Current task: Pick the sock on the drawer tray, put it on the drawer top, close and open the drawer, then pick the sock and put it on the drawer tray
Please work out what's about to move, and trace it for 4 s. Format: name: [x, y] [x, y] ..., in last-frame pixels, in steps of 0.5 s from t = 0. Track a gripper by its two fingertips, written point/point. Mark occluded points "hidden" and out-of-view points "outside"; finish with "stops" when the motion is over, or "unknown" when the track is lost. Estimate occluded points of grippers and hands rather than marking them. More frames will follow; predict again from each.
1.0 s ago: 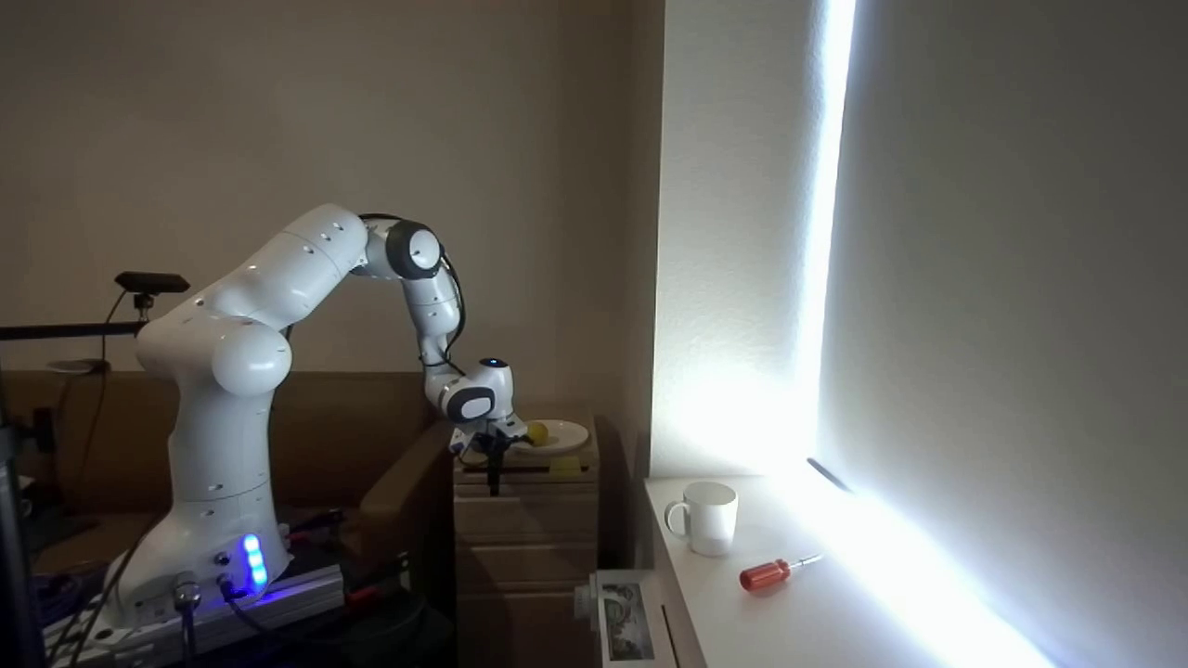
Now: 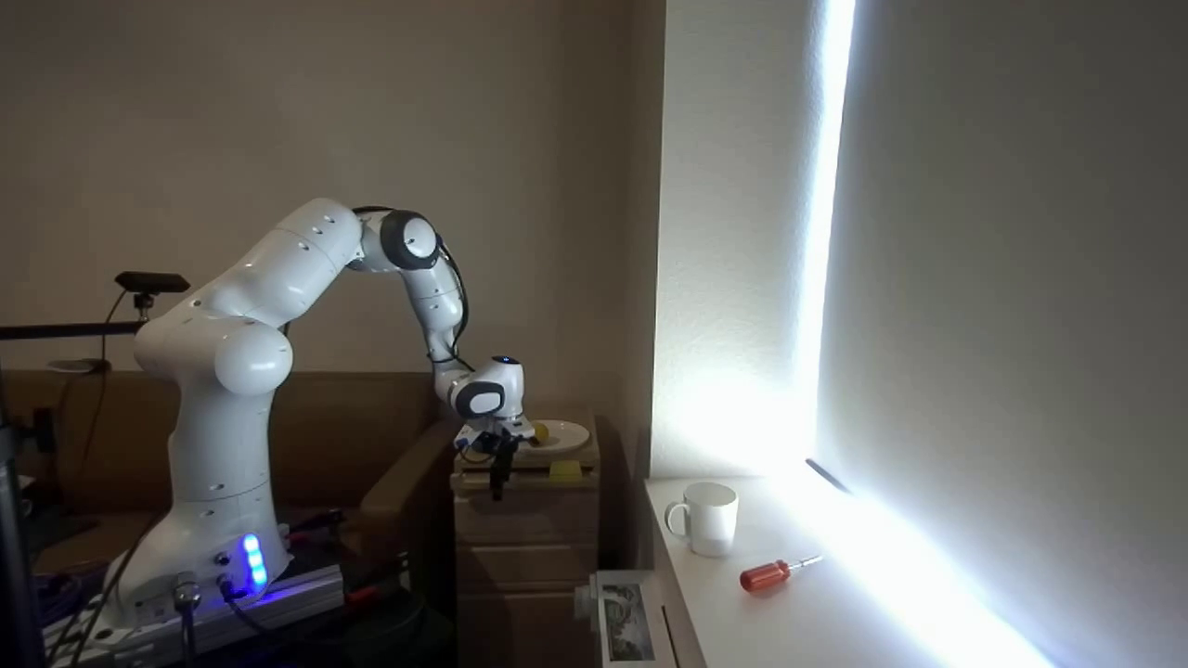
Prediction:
gripper: [500, 500]/[506, 482] [496, 580]/[512, 565] [535, 559]/[548, 540] [533, 481]/[534, 461] [483, 431]/[476, 413] [481, 453]/[475, 438] [482, 474]/[482, 458] [499, 494]/[500, 479] [503, 495]/[505, 480]

